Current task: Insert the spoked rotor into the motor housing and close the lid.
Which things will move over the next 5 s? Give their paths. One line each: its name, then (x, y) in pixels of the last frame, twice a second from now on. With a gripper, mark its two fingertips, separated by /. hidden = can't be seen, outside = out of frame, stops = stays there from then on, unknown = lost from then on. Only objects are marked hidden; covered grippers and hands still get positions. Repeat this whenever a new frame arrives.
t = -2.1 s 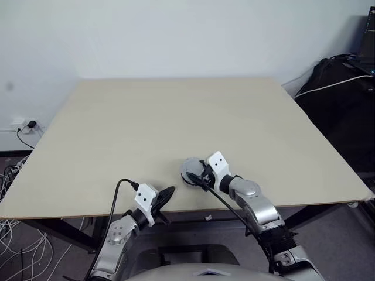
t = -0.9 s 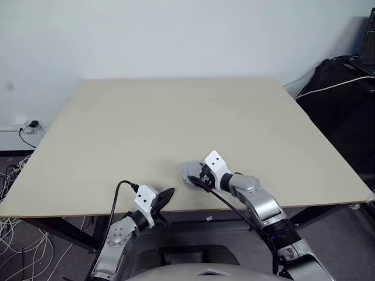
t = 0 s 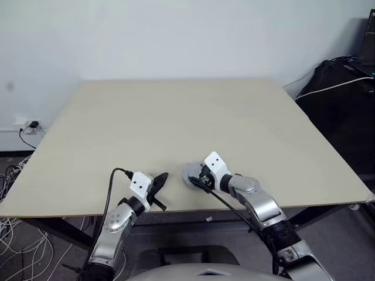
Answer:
left gripper: (166, 173)/(168, 174) (176, 166)/(178, 168) (182, 168)/(183, 169) (186, 168)/(187, 170) (186, 169)/(187, 171) stops
right gripper: (188, 177)/(200, 164) (187, 177)/(200, 165) (187, 177)/(200, 165) (187, 177)/(200, 166) (186, 178)/(200, 166) (185, 180)/(202, 165) (185, 178)/(203, 164) (187, 177)/(204, 163) (187, 170)/(204, 158) (202, 175)/(218, 174) (202, 170)/(208, 179)

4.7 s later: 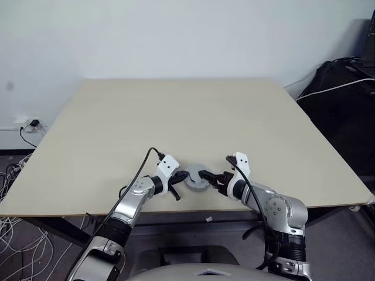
left gripper: (188, 172)/(189, 173) (188, 172)/(189, 173) (188, 172)/(189, 173) (188, 172)/(189, 173) (186, 171)/(188, 173) (184, 170)/(186, 172) (184, 170)/(185, 172) (183, 170)/(184, 172) (182, 169)/(183, 171) (183, 167)/(184, 169) (181, 166)/(182, 168)
right gripper: (199, 172)/(207, 180) (204, 169)/(209, 178) (201, 171)/(207, 181) (199, 172)/(204, 183) (196, 171)/(202, 182) (191, 174)/(197, 184) (189, 174)/(195, 183) (192, 172)/(196, 179) stops

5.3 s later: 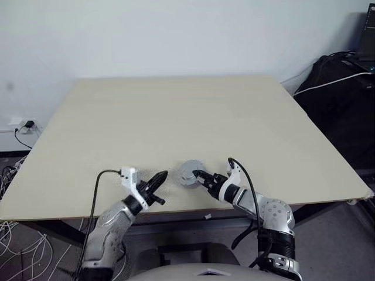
gray round lid: (192, 172) (180, 160) (170, 156) (161, 162) (156, 167) (157, 167) (157, 168) (158, 170) (140, 165) (118, 160) (103, 154)
gray motor housing: (192, 175) (180, 163) (170, 159) (161, 166) (156, 171) (157, 170) (157, 170) (158, 172) (140, 167) (118, 162) (104, 157)
left gripper: (168, 171)/(166, 175) (161, 180)/(158, 188) (155, 173)/(156, 183) (156, 168)/(160, 180) (155, 163)/(157, 178) (152, 164)/(154, 176) (153, 165)/(154, 175) (155, 166)/(155, 174) (137, 162)/(138, 170) (115, 157)/(116, 165) (100, 152)/(102, 159)
right gripper: (192, 172)/(195, 178) (181, 160)/(185, 167) (172, 156)/(177, 163) (163, 162)/(167, 170) (159, 166)/(163, 173) (160, 165)/(165, 173) (160, 162)/(166, 173) (162, 157)/(169, 172) (169, 154)/(177, 168) (175, 153)/(184, 166) (176, 154)/(186, 166)

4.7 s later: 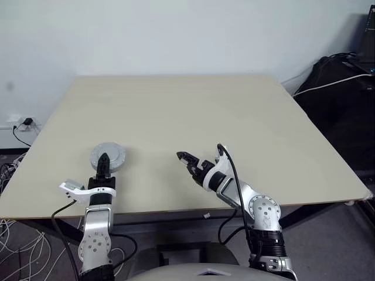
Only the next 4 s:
gray round lid: (108, 156) (100, 154) (99, 157) (99, 161) (98, 165) (98, 167) (99, 167) stops
gray motor housing: (108, 158) (101, 156) (99, 160) (100, 164) (98, 168) (99, 170) (100, 170) stops
left gripper: (105, 153)/(107, 161) (97, 151)/(100, 158) (95, 154)/(98, 162) (94, 154)/(99, 168) (92, 160)/(98, 177) (98, 169)/(105, 183) (121, 166)/(140, 170) (129, 167)/(154, 169) (129, 170)/(154, 174)
right gripper: (176, 153)/(186, 166) (176, 154)/(186, 167) (177, 155)/(187, 168) (177, 156)/(187, 168) (177, 156)/(187, 168) (179, 157)/(190, 167) (187, 162)/(203, 162) (192, 167)/(212, 162) (196, 172)/(217, 163)

